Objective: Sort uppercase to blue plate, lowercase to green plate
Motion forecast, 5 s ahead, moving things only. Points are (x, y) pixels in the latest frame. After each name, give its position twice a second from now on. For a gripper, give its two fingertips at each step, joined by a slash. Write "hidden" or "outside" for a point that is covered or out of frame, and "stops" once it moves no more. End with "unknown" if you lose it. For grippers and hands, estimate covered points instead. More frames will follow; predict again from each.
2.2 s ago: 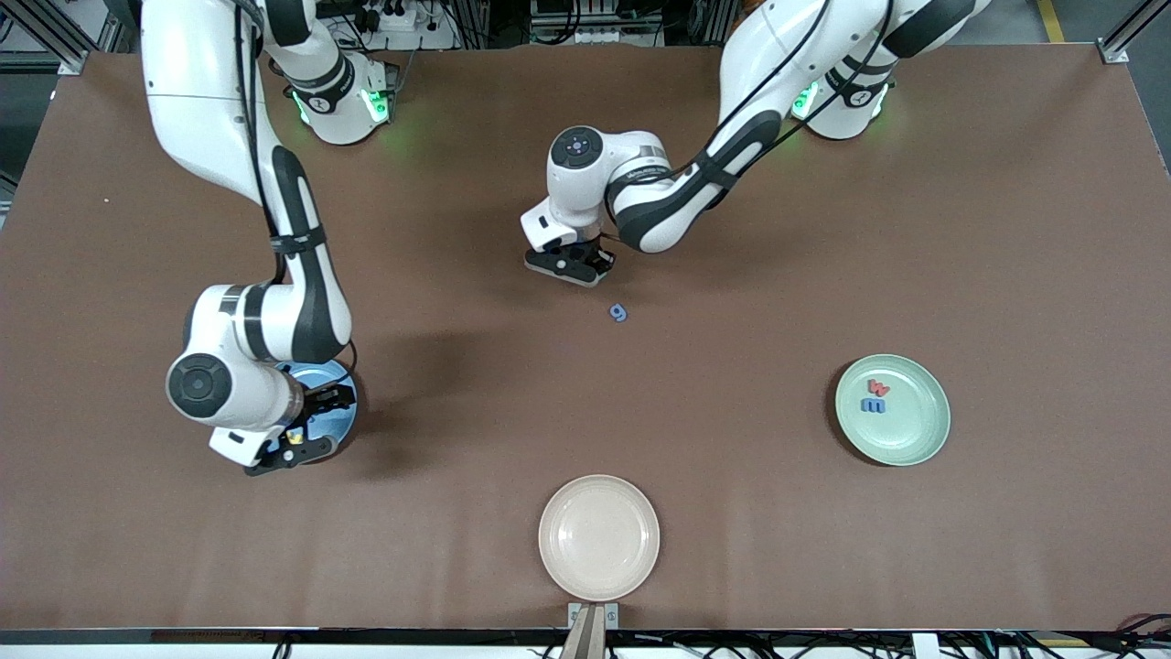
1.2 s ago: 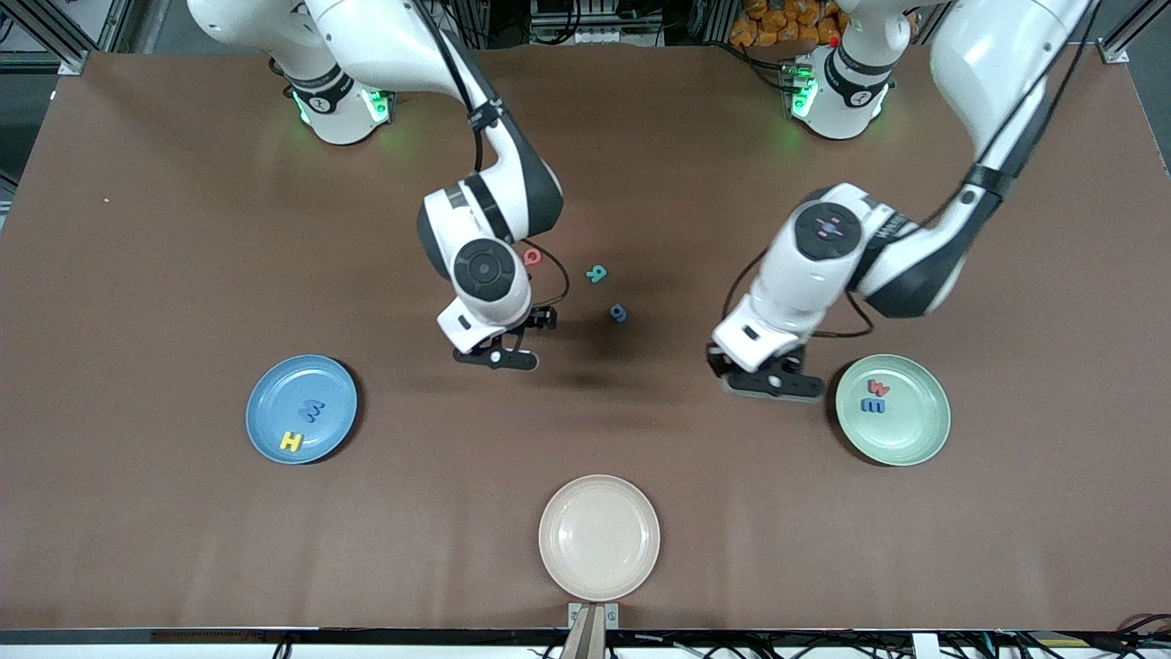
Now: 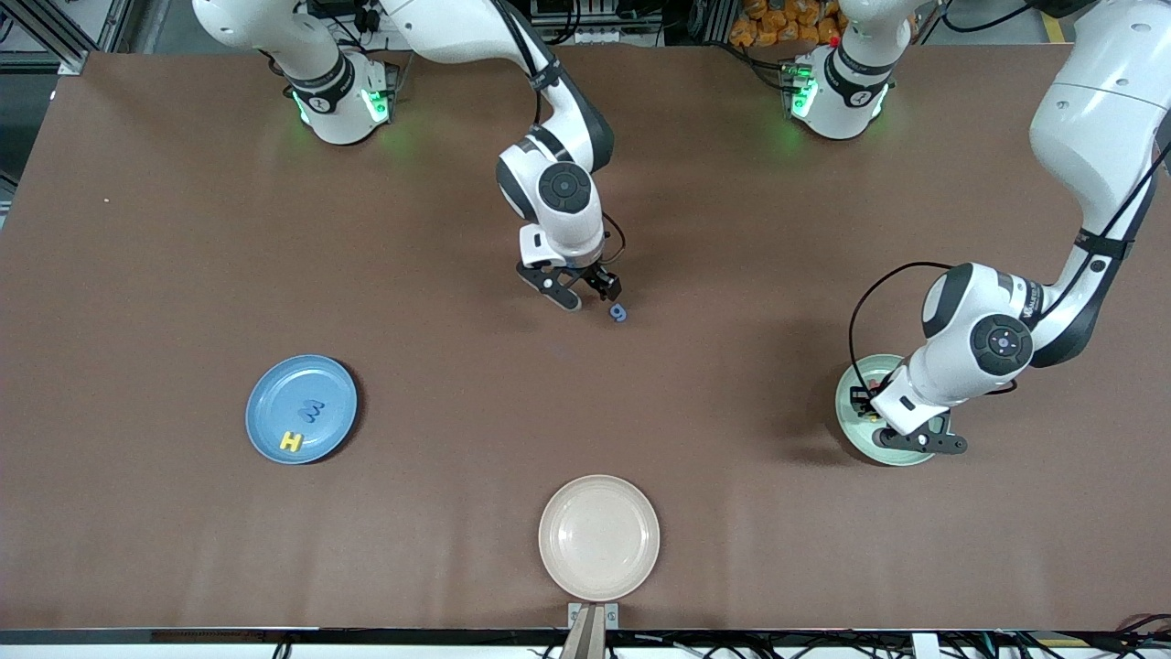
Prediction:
teal letter R: hidden hidden (595, 275) (595, 275) (595, 275) (591, 281) (502, 337) hidden (335, 419) hidden hidden
robot's left gripper: (861, 413)/(875, 415) (853, 413)/(895, 418) (849, 412)/(900, 418) (847, 412)/(898, 418) (847, 413)/(897, 419) (839, 417)/(891, 426) (782, 399)/(836, 406) (661, 338)/(713, 343) (555, 265)/(603, 282) (503, 262)/(544, 284) (502, 258)/(542, 280)
robot's right gripper: (567, 269)/(603, 294) (570, 259)/(600, 290) (582, 253)/(610, 284) (580, 254)/(608, 285) (589, 262)/(607, 281) (595, 271)/(603, 281) (504, 327)/(516, 335) (368, 386)/(383, 391) (310, 403)/(327, 406) (289, 402)/(342, 411) (286, 402)/(340, 411)

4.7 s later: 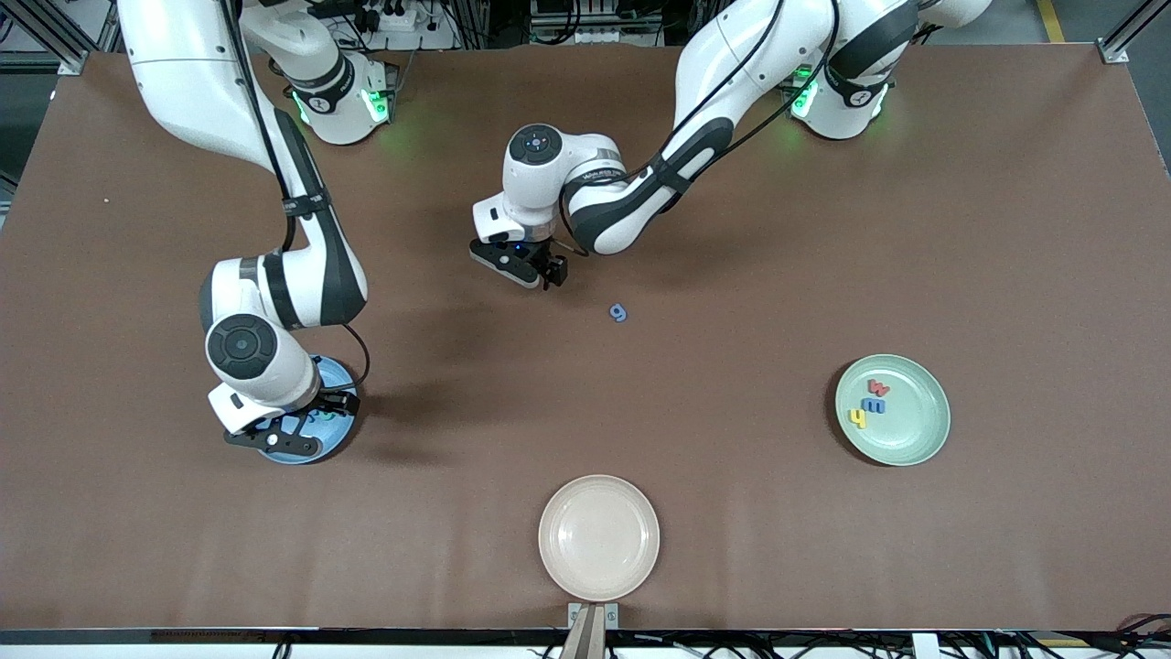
robot's left gripper: (504, 263)/(543, 284) (505, 242)/(543, 265) (510, 225)/(546, 249) (511, 233)/(546, 257) (512, 240)/(547, 264) (511, 241)/(546, 265) (514, 261)/(552, 283) (567, 321)/(610, 342) (613, 322)/(654, 343) (603, 311)/(641, 337) (605, 309)/(641, 337)
robot's right gripper: (288, 402)/(341, 411) (283, 402)/(337, 411) (282, 402)/(335, 412) (282, 402)/(336, 412) (282, 402)/(335, 412) (282, 402)/(335, 412) (282, 402)/(335, 412) (282, 402)/(335, 411) (310, 396)/(363, 403) (402, 348)/(451, 360) (411, 318)/(459, 332)

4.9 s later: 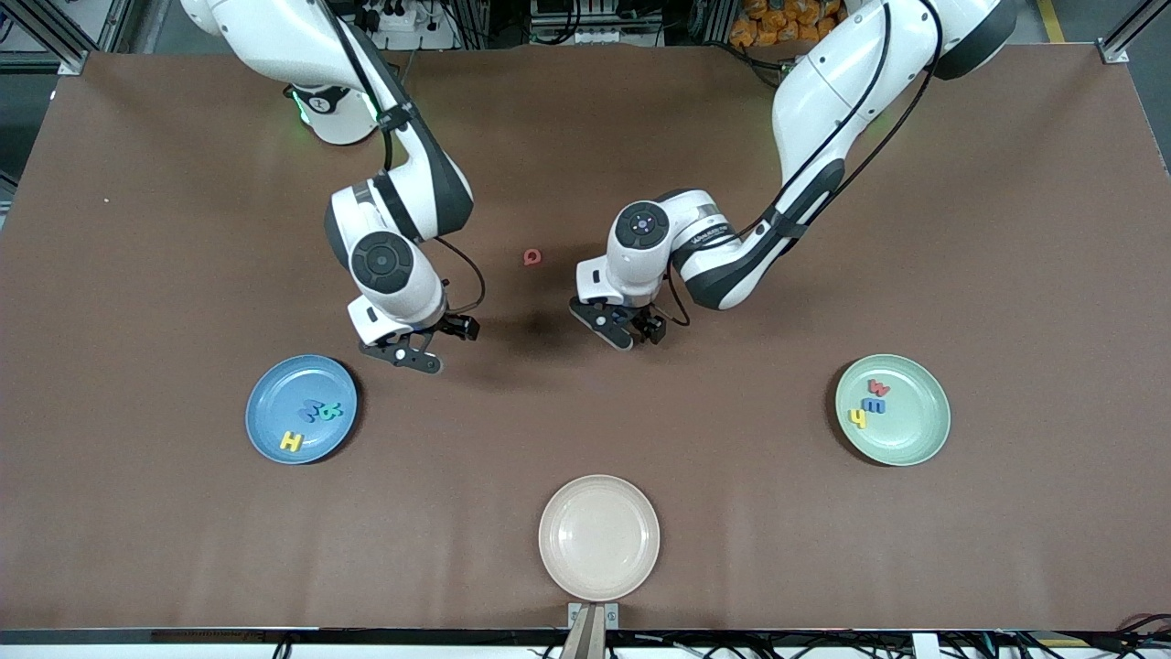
blue letter g: hidden hidden hidden (618, 313) (618, 313) (618, 313) hidden hidden hidden hidden (875, 438)
robot's left gripper: (606, 310)/(641, 337) (600, 304)/(635, 332) (599, 298)/(632, 327) (602, 297)/(632, 330) (606, 300)/(632, 330) (613, 309)/(627, 326) (616, 313)/(627, 326) (684, 351)/(700, 363) (802, 385)/(823, 392) (871, 399)/(892, 403) (887, 410)/(922, 415)
robot's right gripper: (414, 320)/(462, 334) (413, 295)/(461, 307) (445, 271)/(494, 277) (445, 271)/(494, 276) (420, 276)/(470, 284) (416, 278)/(466, 287) (416, 278)/(465, 287) (439, 270)/(487, 283) (483, 260)/(523, 280) (507, 246)/(544, 266) (512, 242)/(549, 262)

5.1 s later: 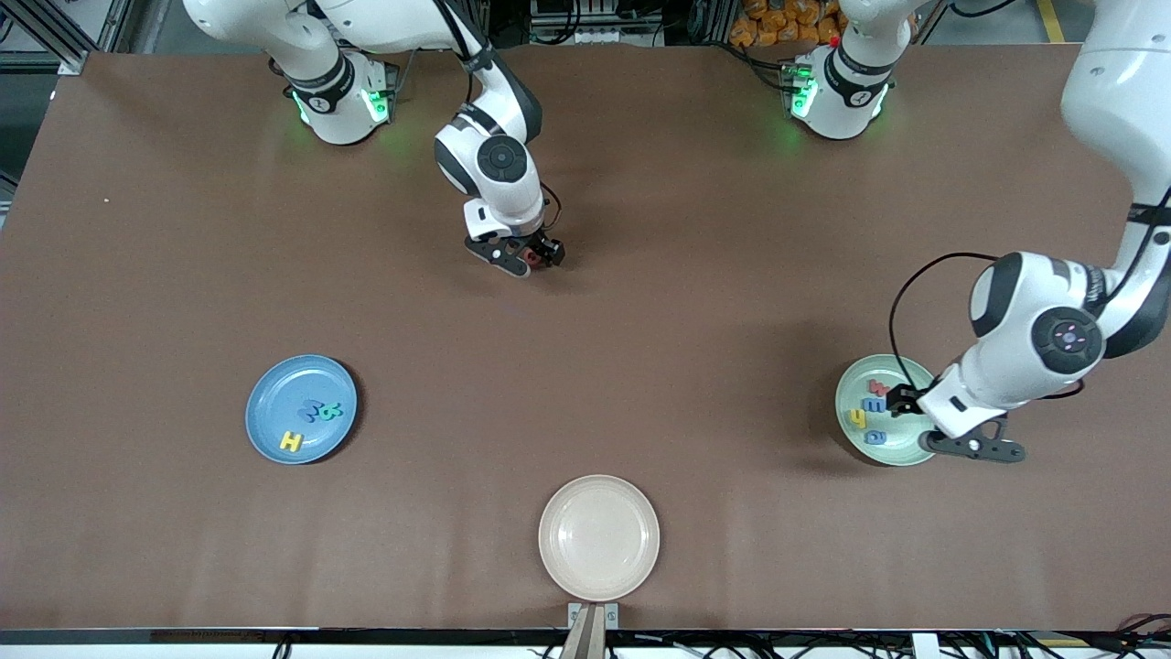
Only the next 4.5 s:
red letter Q: (532, 256) (530, 260) (478, 294) (348, 352) (281, 368) (293, 376) (304, 383) stops
robot's left gripper: (895, 414)/(939, 420) (909, 380)/(976, 388) (940, 332)/(1017, 337) (944, 295)/(1026, 297) (947, 295)/(1029, 297) (939, 287)/(1018, 290) (947, 271)/(1027, 274) stops
robot's right gripper: (514, 244)/(548, 262) (529, 253)/(543, 260) (490, 284)/(506, 290) (311, 352)/(331, 352) (267, 364)/(288, 362) (238, 370)/(293, 366) (197, 370)/(258, 364) (102, 298)/(178, 289) (8, 228)/(97, 222) (9, 223)/(94, 221)

